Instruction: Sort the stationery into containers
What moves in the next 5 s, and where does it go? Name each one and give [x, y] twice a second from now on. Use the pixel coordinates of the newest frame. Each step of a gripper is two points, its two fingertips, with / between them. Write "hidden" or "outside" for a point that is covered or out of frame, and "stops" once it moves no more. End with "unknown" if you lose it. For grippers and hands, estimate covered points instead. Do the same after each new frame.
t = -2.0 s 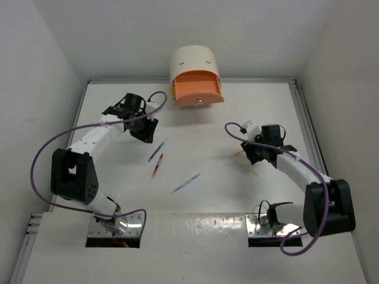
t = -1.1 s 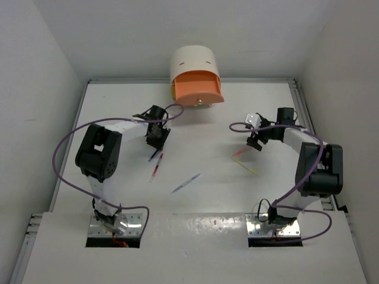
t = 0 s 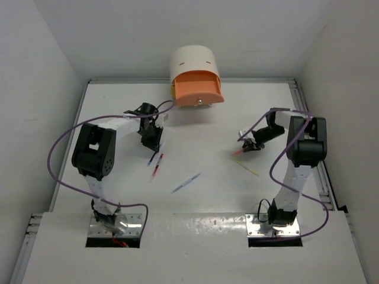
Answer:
dark blue pen: [156, 153] [152, 149] [148, 131] [164, 88] hidden hidden hidden hidden hidden hidden hidden
pink highlighter: [244, 150] [245, 156] [248, 157] [250, 143] [252, 134] [254, 119] [234, 87] [209, 70] [202, 74] hidden hidden
yellow highlighter: [246, 167] [246, 167] [245, 171] [248, 179] [253, 188] [258, 197] [262, 203] [264, 206] stops
left gripper: [155, 151]/[159, 151] [153, 145]/[156, 145] [148, 127]/[152, 127] [164, 88]/[167, 85] [182, 73]/[187, 70] [188, 82]/[197, 73] [169, 84]/[181, 70] [151, 89]/[164, 75] [150, 97]/[164, 86] [161, 119]/[178, 109] [209, 165]/[225, 162]
right gripper: [243, 150]/[249, 151] [245, 155]/[248, 158] [246, 155]/[249, 158] [248, 142]/[250, 145] [251, 133]/[253, 137] [253, 117]/[255, 121] [232, 85]/[235, 89] [207, 68]/[210, 72] [199, 74]/[206, 80] [221, 71]/[232, 84] [270, 95]/[274, 106]

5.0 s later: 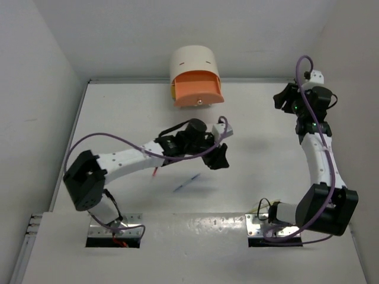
yellow highlighter: [264, 206] [264, 206] [264, 206] [264, 206] [264, 206] [264, 206] [262, 205] [255, 201] [246, 197] hidden hidden
left gripper: [213, 169]/[229, 166] [232, 182]/[246, 180] [238, 194]/[253, 192] [237, 205]/[250, 202] [242, 209]/[252, 206] [248, 211]/[257, 209] [252, 212]/[259, 209] [243, 207]/[248, 204] [231, 200]/[235, 198] [209, 182]/[214, 180] [211, 174]/[215, 172]
right gripper: [274, 97]/[277, 108] [282, 89]/[286, 98] [290, 86]/[294, 94] [296, 85]/[301, 93] [297, 84]/[303, 93] [298, 84]/[303, 92] stops

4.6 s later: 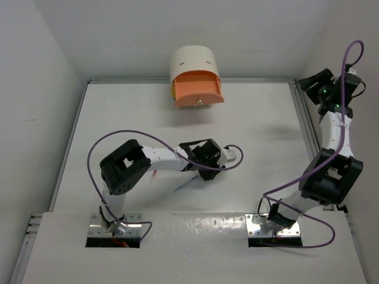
yellow highlighter: hidden hidden [219, 164] [215, 128] [189, 58] [189, 67] hidden hidden hidden hidden hidden
left gripper: [206, 180]/[211, 178] [212, 173]/[216, 171] [216, 167]/[220, 164] [203, 138]/[209, 134] [183, 69]/[187, 65] [184, 74]/[188, 70] [186, 81]/[191, 78] [183, 87]/[193, 77] [124, 81]/[132, 63] [116, 109]/[127, 99] [111, 121]/[123, 114]
right gripper: [297, 81]/[303, 90] [297, 80]/[303, 90] [297, 80]/[303, 89] [295, 82]/[301, 92] [284, 87]/[293, 98] [280, 89]/[289, 101] [276, 89]/[285, 101] [263, 94]/[273, 105] [205, 136]/[221, 142] [188, 176]/[201, 173] [182, 192]/[197, 185]

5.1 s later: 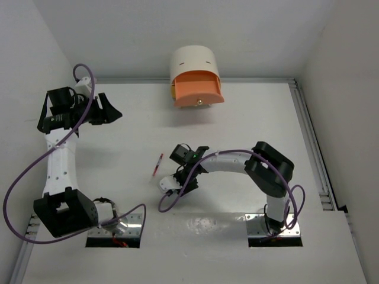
light blue pen: hidden hidden hidden [189, 43] hidden hidden hidden hidden [191, 92] stops
red pen: [156, 167] [156, 167] [156, 167] [156, 167] [156, 167] [156, 167] [156, 167] [156, 167] [156, 167] [154, 166] [151, 135]
left gripper: [110, 122]/[122, 115] [107, 122]/[120, 115] [108, 120]/[122, 113] [109, 119]/[123, 112] [109, 120]/[123, 114] [112, 124]/[125, 119] [127, 139]/[139, 137] [142, 155]/[152, 156] [151, 163]/[159, 166] [152, 163]/[158, 164] [149, 135]/[154, 133]
right gripper: [182, 194]/[197, 187] [182, 191]/[188, 188] [189, 109]/[193, 111] [196, 56]/[201, 61] [198, 74]/[205, 79] [197, 87]/[209, 94] [210, 92]/[221, 101] [222, 97]/[234, 107] [230, 99]/[241, 110] [231, 98]/[242, 110] [233, 98]/[244, 109]

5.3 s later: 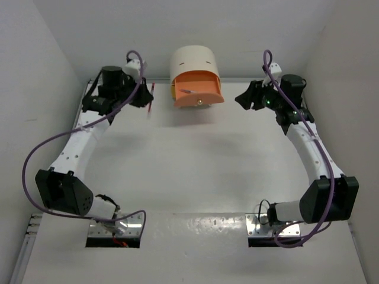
red pen: [150, 100] [184, 67] [189, 75] [199, 87] [202, 88] [203, 87] [201, 85] hidden hidden hidden hidden
orange drawer: [198, 91] [198, 91] [198, 91] [198, 91] [198, 91] [197, 90] [195, 88] [195, 83] [195, 79] stops
left gripper: [149, 102]/[153, 98] [181, 69]/[186, 66] [186, 79]/[190, 75] [184, 89]/[195, 80] [179, 68]/[190, 56] [180, 66]/[190, 55] [182, 74]/[192, 66] [181, 75]/[192, 67] [180, 76]/[190, 67] [178, 77]/[190, 69] [144, 93]/[155, 84]
right gripper: [235, 99]/[246, 109] [233, 99]/[245, 109] [232, 101]/[243, 111] [226, 104]/[238, 113] [215, 102]/[228, 114] [208, 101]/[219, 114] [204, 100]/[210, 113] [197, 91]/[205, 106] [195, 86]/[202, 101] [193, 92]/[201, 105] [219, 100]/[228, 114]

